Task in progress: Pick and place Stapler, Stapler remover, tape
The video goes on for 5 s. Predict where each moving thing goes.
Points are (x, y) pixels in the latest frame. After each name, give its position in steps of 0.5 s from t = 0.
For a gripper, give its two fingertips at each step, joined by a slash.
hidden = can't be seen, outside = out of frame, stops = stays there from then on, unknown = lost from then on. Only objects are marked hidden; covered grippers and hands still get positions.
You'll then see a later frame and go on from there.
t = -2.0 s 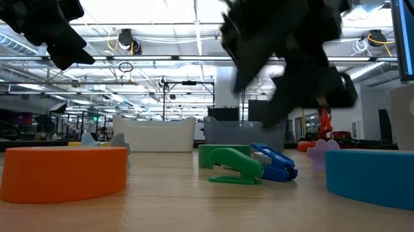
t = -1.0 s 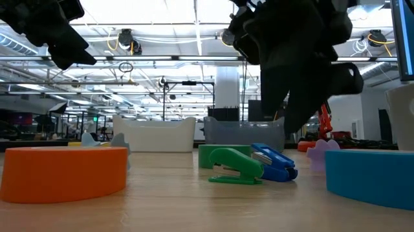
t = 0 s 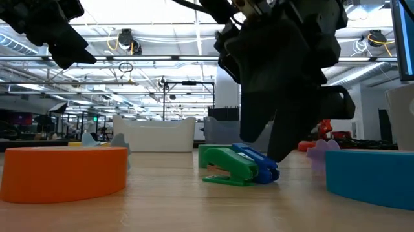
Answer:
blue stapler: (256, 165) (257, 166) (263, 166) (263, 166) (263, 166) (267, 166) (274, 165) (242, 118) (209, 70) (188, 38) (186, 35)
green stapler: (230, 167) (216, 168) stops
robot's left gripper: (96, 60)/(87, 45) (98, 55)/(88, 38) (98, 55)/(88, 39) (98, 55)/(88, 39) (98, 55)/(88, 39) (98, 55)/(88, 39) (98, 55)/(88, 39) (108, 39)/(99, 20) (143, 31)/(141, 13) (169, 36)/(169, 18) (184, 38)/(184, 20)
robot's right gripper: (238, 143)/(265, 163) (234, 173)/(263, 188) (266, 190)/(291, 198) (253, 184)/(277, 194) (248, 183)/(272, 193) (275, 193)/(293, 199) (276, 182)/(284, 185) (218, 62)/(225, 69) (186, 50)/(188, 55) (182, 38)/(183, 42) (180, 33)/(181, 38)

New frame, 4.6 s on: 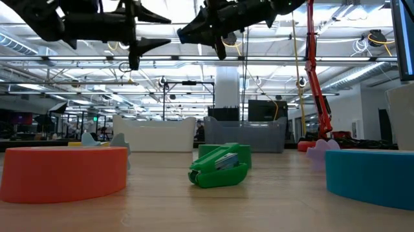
blue stapler: (187, 35) (186, 35) (184, 34) (182, 32) (180, 32) (170, 59) (145, 98) (135, 117) hidden hidden hidden
robot's left gripper: (172, 39)/(172, 20) (187, 37)/(187, 19) (189, 35)/(187, 16) (188, 29)/(187, 21) (186, 30)/(185, 23) (181, 48)/(180, 42) (151, 103)/(153, 101) (143, 125)/(144, 125) (142, 128)/(143, 127) (141, 128)/(143, 127) (143, 134)/(147, 133)
robot's right gripper: (182, 36)/(183, 41) (180, 33)/(181, 38) (180, 33)/(182, 38) (180, 33)/(182, 37) (180, 32)/(183, 43) (198, 64)/(205, 79) (218, 81)/(223, 93) (215, 80)/(219, 91) (219, 81)/(223, 90) (245, 68)/(248, 81) (276, 41)/(273, 58)

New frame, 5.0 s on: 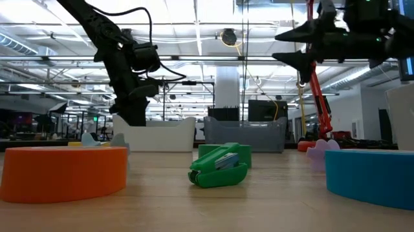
green stapler: (219, 168) (219, 168) (219, 168) (219, 168) (219, 168) (219, 168) (219, 168) (217, 167) (215, 167) (201, 87) (172, 50)
robot's left gripper: (143, 134)/(147, 133) (148, 123)/(153, 121) (170, 78)/(175, 71) (179, 38)/(182, 20) (209, 43)/(219, 10) (196, 133)/(221, 115) (204, 140)/(231, 125) (204, 178)/(232, 172) (203, 179)/(215, 178) (215, 88)/(221, 81) (168, 48)/(170, 47)
robot's right gripper: (276, 41)/(273, 58) (286, 51)/(282, 69) (285, 52)/(282, 70) (288, 51)/(283, 68) (287, 59)/(283, 76) (289, 67)/(285, 83) (289, 69)/(285, 85) stops

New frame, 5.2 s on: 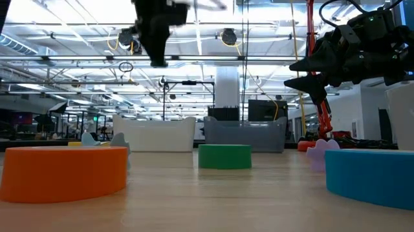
green stapler: (158, 61) (146, 97) (139, 120) (138, 122) hidden hidden hidden hidden hidden hidden hidden
robot's left gripper: (159, 66)/(161, 67) (138, 109)/(140, 109) (137, 124)/(139, 124) (134, 124)/(137, 124) (133, 130)/(136, 130) (131, 130)/(137, 130) (129, 121)/(137, 121) (144, 96)/(152, 91) (134, 74)/(141, 68) (117, 96)/(121, 84) (89, 130)/(88, 119)

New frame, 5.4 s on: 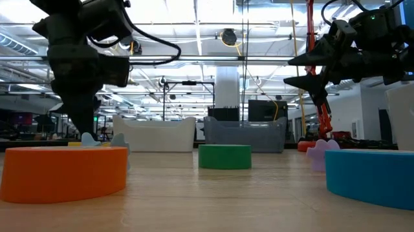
yellow tape roll: (91, 152) (96, 152) (98, 152) (99, 141) (142, 90) (212, 38) (237, 30) (245, 31) (252, 32) (256, 34) (258, 51)
robot's left gripper: (92, 141)/(91, 134) (93, 154)/(95, 148) (98, 151)/(103, 143) (93, 162)/(97, 158) (141, 109)/(142, 106) (216, 37)/(217, 35) (236, 39)/(238, 37) (250, 37)/(251, 35) (254, 40)/(255, 38) (256, 40)/(257, 37) (237, 56)/(246, 47)
robot's right gripper: (288, 66)/(285, 84) (288, 67)/(285, 83) (285, 71)/(284, 87) (285, 71)/(284, 87) (285, 48)/(282, 66) outside/(270, 17) (262, 15)/(258, 30) (261, 21)/(258, 37) (260, 26)/(259, 35) (260, 28)/(259, 30) (260, 35)/(260, 37)

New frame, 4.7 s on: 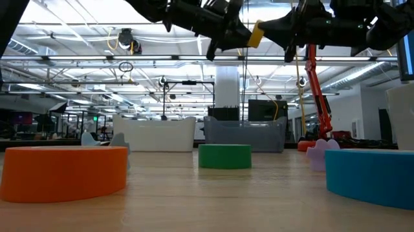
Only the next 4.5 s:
yellow tape roll: (256, 34) (259, 63) (253, 84) (254, 110) (254, 128) (257, 132) (258, 141) (258, 146) stops
robot's left gripper: (252, 43)/(255, 38) (218, 64)/(229, 55) (186, 76)/(196, 69) (182, 83)/(192, 73) (184, 55)/(191, 41) (185, 53)/(193, 38) (184, 54)/(192, 39) (184, 55)/(192, 38) (186, 48)/(194, 30) (182, 65)/(189, 47)
robot's right gripper: (260, 29)/(259, 31) (259, 58)/(259, 59) (252, 84)/(252, 84) (255, 114)/(255, 114) (259, 134)/(259, 134) (261, 138)/(260, 137) (258, 133)/(256, 131) (253, 55)/(251, 58) (290, 48)/(287, 54) (299, 58)/(298, 67)

